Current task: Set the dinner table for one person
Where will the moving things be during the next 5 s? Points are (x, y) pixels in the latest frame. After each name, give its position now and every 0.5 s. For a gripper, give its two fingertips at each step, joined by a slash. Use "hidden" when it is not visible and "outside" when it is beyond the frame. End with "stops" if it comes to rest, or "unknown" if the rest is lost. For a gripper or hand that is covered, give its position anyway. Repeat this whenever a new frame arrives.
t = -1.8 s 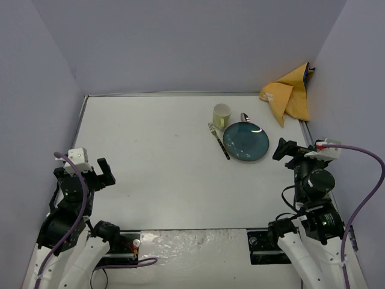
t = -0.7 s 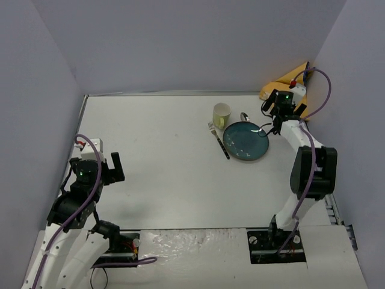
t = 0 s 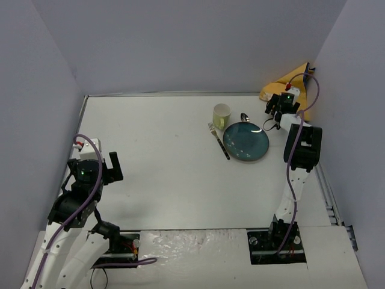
yellow cloth placemat: (289, 95) (292, 89) (258, 83) (200, 100) (172, 135) (159, 172) (155, 181) stops
robot's left gripper: (93, 169)/(117, 165) (93, 169)/(118, 165) (93, 167)/(118, 163) (90, 152)/(116, 148) (77, 155)/(104, 149) (99, 160)/(124, 155) (110, 163)/(128, 155) (112, 160)/(127, 152) (118, 158)/(130, 152) (120, 158)/(131, 152) (127, 157)/(127, 157)
robot's right gripper: (271, 109)/(285, 114) (279, 101)/(279, 101) (264, 55)/(264, 55) (191, 50)/(191, 50) (153, 91)/(153, 91) (201, 150)/(201, 150) (207, 164)/(207, 164) (207, 167)/(207, 167) (204, 162)/(219, 158) (207, 166)/(223, 161) (210, 180)/(225, 178)

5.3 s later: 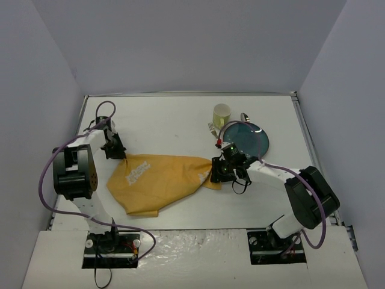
yellow cloth placemat: (158, 181) (154, 156) (150, 115) (159, 138) (167, 167) (158, 171) (151, 164) (148, 161) (147, 159) (147, 157) (146, 155)
robot's left gripper: (127, 157)/(127, 157) (107, 118)/(107, 118) (70, 90)/(70, 90) (80, 136)/(80, 136) (93, 166)/(93, 166) (86, 164)/(86, 164) (76, 154)/(80, 150) (79, 144)/(93, 128) (104, 166)/(117, 154) (101, 165)/(112, 153) (99, 158)/(112, 144)
robot's right gripper: (212, 181)/(216, 181) (213, 138)/(213, 138) (228, 86)/(228, 86) (237, 79)/(237, 79) (194, 114)/(194, 114) (177, 107)/(177, 107) (168, 103)/(178, 94) (187, 108)/(202, 101) (197, 146)/(210, 144) (195, 144)/(208, 144) (194, 140)/(206, 138)

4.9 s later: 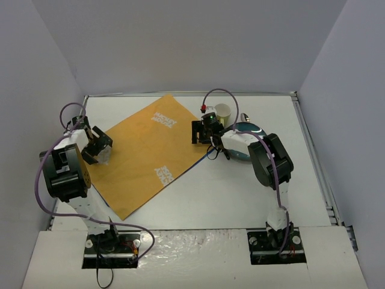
robot's left gripper: (99, 159)/(111, 146) (105, 163)/(123, 151) (85, 155)/(104, 141) (75, 136)/(97, 122) (80, 138)/(102, 125) (81, 138)/(103, 125) (82, 138)/(104, 125) (94, 154)/(114, 142) (103, 163)/(118, 150) (102, 172)/(115, 157) (100, 175)/(113, 160)
robot's right gripper: (193, 139)/(206, 138) (186, 132)/(202, 125) (160, 186)/(166, 169) (135, 213)/(136, 198) (131, 207)/(132, 201) (129, 193)/(129, 193) (133, 202)/(134, 196) (166, 160)/(176, 151) (189, 140)/(203, 136) (194, 149)/(208, 147) (196, 150)/(210, 149)

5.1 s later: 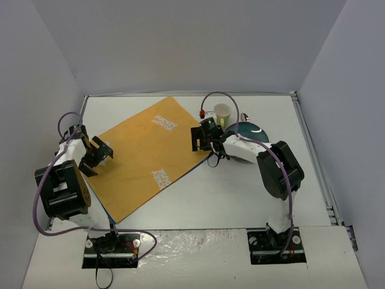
teal plate: (246, 141) (246, 141) (246, 141) (246, 141) (245, 141) (254, 135) (253, 119) (208, 111) (154, 136) (147, 142) (144, 144)
robot's left gripper: (99, 172)/(113, 157) (104, 145)/(123, 136) (113, 157)/(133, 152) (115, 164)/(135, 160) (113, 162)/(133, 159) (113, 163)/(134, 160) (111, 153)/(132, 148) (105, 147)/(128, 141) (98, 153)/(121, 147) (99, 160)/(122, 154) (98, 161)/(121, 154)
robot's right gripper: (195, 146)/(209, 145) (224, 114)/(244, 119) (263, 148)/(275, 161) (254, 149)/(261, 159) (255, 151)/(256, 153) (262, 154)/(262, 154) (276, 132)/(276, 133) (213, 108)/(214, 108) (168, 136)/(168, 136) (162, 138)/(163, 138) (160, 142)/(160, 142)

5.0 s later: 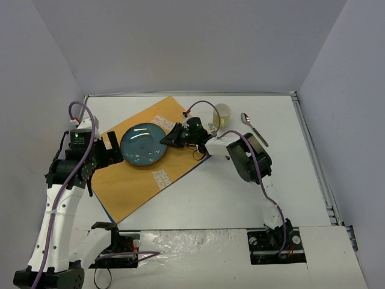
pale green mug: (221, 116) (221, 116) (221, 116) (221, 116) (221, 116) (221, 116) (221, 116) (221, 116) (221, 116) (220, 114) (212, 104)
robot's right gripper: (160, 142)/(160, 142) (162, 147)/(162, 147) (159, 143)/(168, 147) (188, 126)/(205, 126) (221, 117)/(239, 116) (220, 126)/(234, 125) (218, 124)/(226, 123) (221, 121)/(225, 121) (222, 121)/(224, 121) (222, 120)/(223, 120) (214, 106)/(216, 105)

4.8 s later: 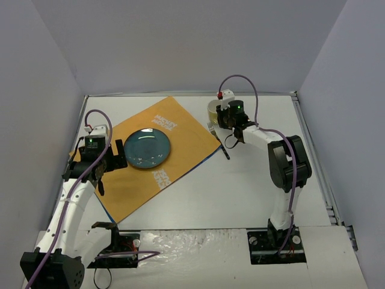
pale green mug: (216, 112) (205, 87) (182, 95) (173, 100) (172, 103) stops
robot's right gripper: (218, 118)/(220, 117) (204, 94)/(205, 93) (183, 102)/(184, 101) (176, 107)/(177, 106) (175, 106)/(177, 105) (175, 109)/(177, 108) (171, 105)/(176, 100) (183, 104)/(196, 95) (234, 111)/(250, 110) (221, 139)/(233, 137) (218, 142)/(226, 140)

